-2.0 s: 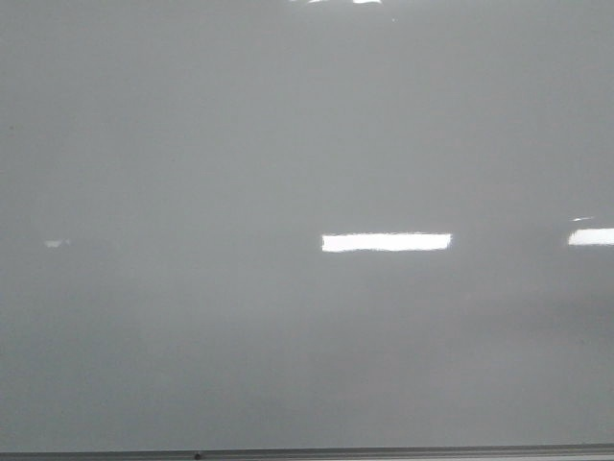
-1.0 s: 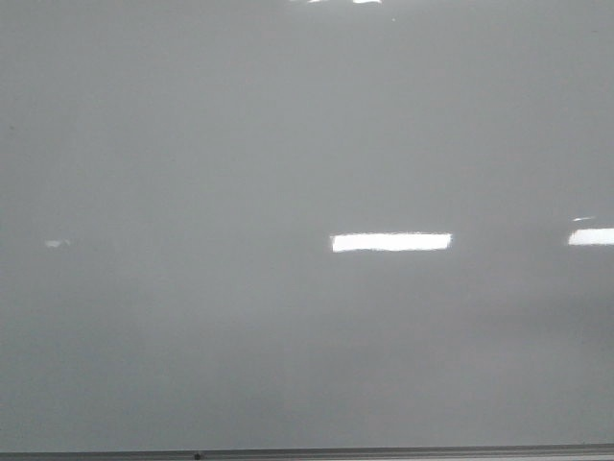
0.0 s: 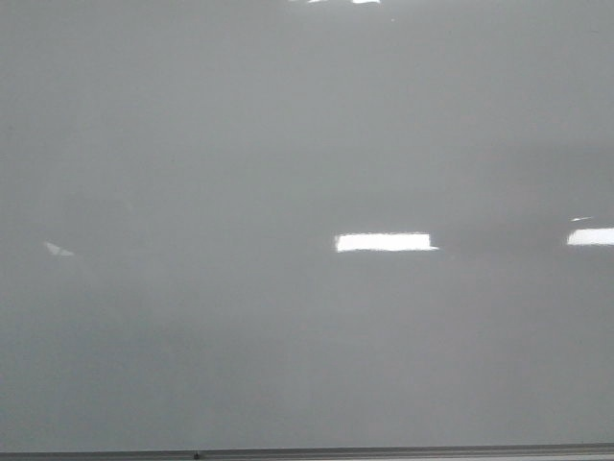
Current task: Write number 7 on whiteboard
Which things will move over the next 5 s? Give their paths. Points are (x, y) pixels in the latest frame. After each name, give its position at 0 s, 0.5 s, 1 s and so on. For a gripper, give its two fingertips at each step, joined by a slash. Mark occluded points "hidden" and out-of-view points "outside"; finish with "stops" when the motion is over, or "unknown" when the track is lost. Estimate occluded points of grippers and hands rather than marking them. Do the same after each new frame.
robot's left gripper: outside outside outside outside outside outside (14, 222)/(27, 224) (312, 236)/(322, 253) (367, 242)/(377, 265) (372, 237)/(382, 260) (390, 227)/(403, 249)
robot's right gripper: outside outside outside outside outside outside outside outside outside (286, 64)/(333, 75) (300, 100)/(315, 100)

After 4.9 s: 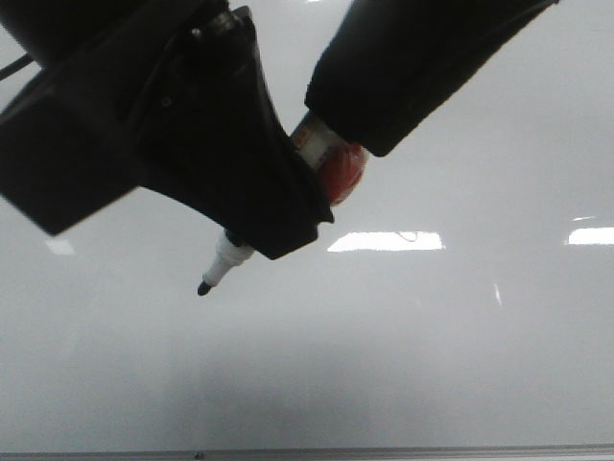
whiteboard marker with taped red piece: (316, 140) (337, 136) (416, 104) (325, 58) (261, 131) (281, 182) (301, 233) (248, 124) (172, 106) (157, 109) (158, 116)
robot's left gripper: (389, 228)/(402, 249) (383, 173)/(436, 245) (34, 232)/(28, 257) outside outside outside outside outside (201, 154)/(256, 247) (208, 205)/(219, 230) (203, 227)/(213, 252)
robot's right gripper: (298, 99)/(314, 100) (325, 93)/(339, 95) (422, 59)/(437, 62) (333, 17)/(353, 25) (268, 103)/(287, 107) (357, 96)/(374, 100) (321, 248)/(339, 246) (257, 66)/(268, 66) (154, 24)/(173, 28) (153, 24)/(173, 29) outside

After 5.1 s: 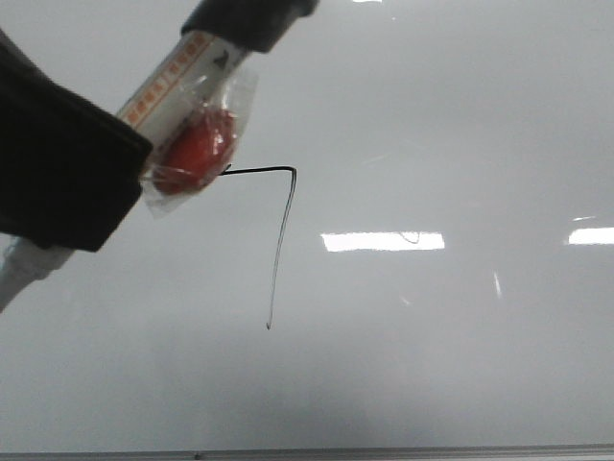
robot's left gripper: (194, 226)/(204, 247) outside outside outside outside outside outside outside stops

